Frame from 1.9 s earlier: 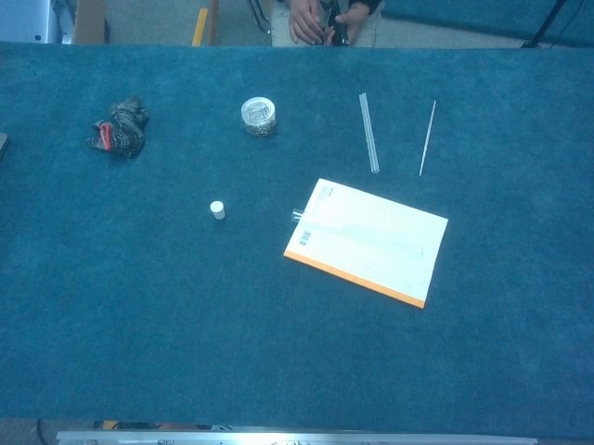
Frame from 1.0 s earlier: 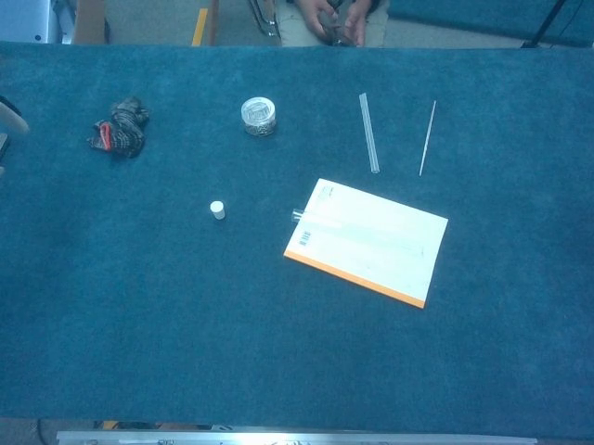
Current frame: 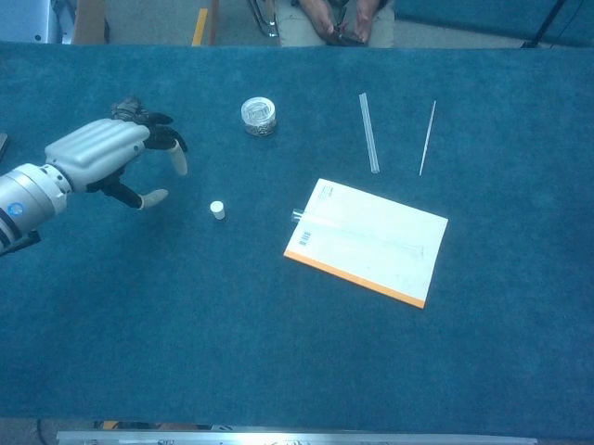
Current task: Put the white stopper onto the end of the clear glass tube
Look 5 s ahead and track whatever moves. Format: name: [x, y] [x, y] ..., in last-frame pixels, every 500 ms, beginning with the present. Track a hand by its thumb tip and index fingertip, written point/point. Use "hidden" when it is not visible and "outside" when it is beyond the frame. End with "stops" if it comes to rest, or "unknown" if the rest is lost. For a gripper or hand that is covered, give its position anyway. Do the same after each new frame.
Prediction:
white stopper: [217, 210] [217, 210] [217, 210] [217, 210] [217, 210] [216, 208] [184, 184] [140, 170] [116, 171] [108, 174] [104, 174]
left robot hand: [166, 193]/[184, 173] [192, 205]/[208, 188] [207, 210]/[221, 195] [217, 214]/[228, 200] [219, 215]/[228, 202] [218, 212]/[224, 202] [185, 189]/[191, 180] [142, 175]/[148, 165] [118, 177]/[125, 166] [109, 179]/[117, 168] [105, 181]/[113, 169]
right robot hand: outside outside outside outside outside outside [567, 154]/[547, 95] [514, 172]/[494, 123] [428, 203]/[410, 167] [370, 226]/[352, 195] [354, 237]/[340, 212]
human hand on the left: [331, 30]/[335, 41] [327, 5]/[319, 13] outside outside outside outside outside outside outside outside outside
human hand on the right: [360, 26]/[356, 41] outside outside outside outside outside [336, 15]/[336, 16] [342, 23]/[340, 18] [336, 26]/[335, 19] [333, 28]/[332, 21] [332, 29]/[331, 22]

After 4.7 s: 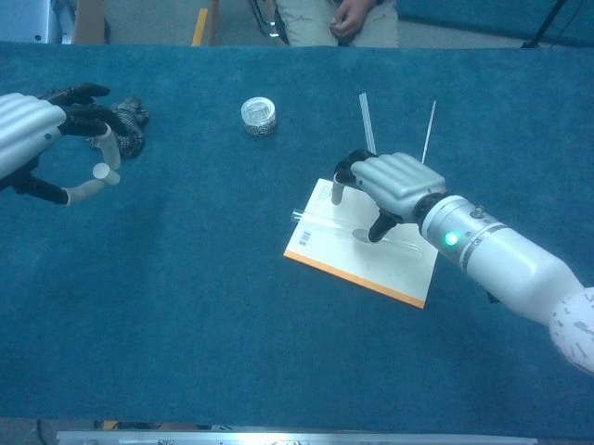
white stopper: [106, 174] [103, 174] [106, 176] [107, 176] [107, 172] [102, 149] [108, 117] [104, 77] [97, 57] [107, 60] [122, 54]
clear glass test tube: [358, 233] [360, 233] [362, 230] [364, 231] [365, 223] [364, 183] [345, 151] [299, 134] [256, 129] [224, 120] [204, 114]
left robot hand: [107, 180]/[114, 169] [104, 181]/[113, 169] [107, 182]/[115, 170] [108, 182]/[116, 171] [108, 178]/[116, 167] [102, 156]/[111, 143] [108, 124]/[118, 109] [103, 83]/[114, 68] [95, 62]/[105, 47] [105, 65]/[115, 50] [122, 59]/[130, 44]
right robot hand: [354, 233]/[336, 203] [354, 240]/[342, 218] [359, 238]/[349, 222] [362, 238]/[351, 226] [365, 227]/[354, 218] [364, 189]/[352, 178] [345, 157]/[333, 145] [304, 143]/[293, 130] [263, 139]/[253, 126] [231, 132]/[222, 119] [211, 125]/[202, 113]
human hand on the left: outside outside outside [337, 11]/[332, 23] [339, 11]/[335, 24] [334, 11]/[329, 23] [330, 11]/[324, 22] [323, 10]/[318, 21] [305, 5]/[301, 15] [296, 3]/[291, 13] [307, 5]/[303, 15]
human hand on the right: [332, 29]/[331, 21] [331, 30]/[331, 22] [331, 30]/[330, 23] [332, 31]/[331, 25] [337, 35]/[336, 28] [335, 37]/[333, 31] [340, 42]/[333, 38] [337, 46]/[328, 42] [321, 47]/[311, 43] [312, 47]/[302, 44] [326, 47]/[316, 44]

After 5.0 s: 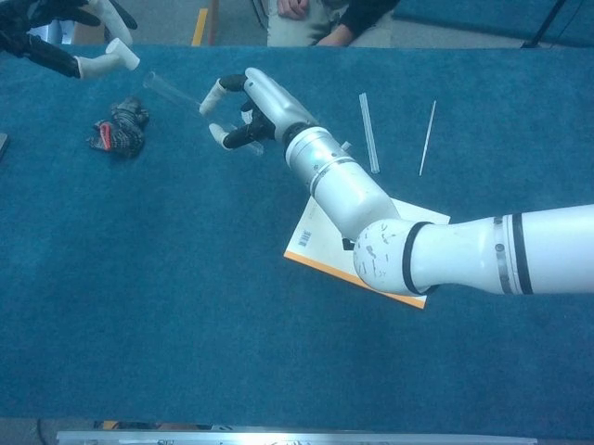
white stopper: [122, 54] [122, 54] [131, 57] [137, 57] [144, 57] [147, 54] [144, 101] [164, 156] [190, 198] [204, 216] [206, 213]
clear glass test tube: [204, 114] [202, 108] [199, 104] [198, 106] [200, 104] [198, 102] [207, 111] [229, 140] [249, 171] [259, 186] [263, 187]
left robot hand: [122, 59]/[130, 44] [122, 59]/[129, 44] [131, 61]/[137, 46] [136, 61]/[143, 47] [144, 62]/[150, 48] [151, 61]/[156, 47] [141, 64]/[155, 16] [116, 69]/[139, 4] [100, 72]/[125, 4] [92, 72]/[115, 3] [58, 77]/[75, 7]
right robot hand: [211, 125]/[202, 113] [209, 119]/[200, 107] [206, 116]/[198, 104] [204, 118]/[196, 107] [203, 112]/[194, 100] [200, 110]/[191, 98] [213, 118]/[204, 106] [233, 145]/[223, 135] [251, 176]/[241, 167] [265, 182]/[248, 157] [336, 146]/[310, 91]
human hand on the left: [307, 5]/[303, 15] [345, 33]/[338, 45] [343, 38]/[342, 48] stops
human hand on the right: [326, 47]/[316, 44] [346, 40]/[349, 46] stops

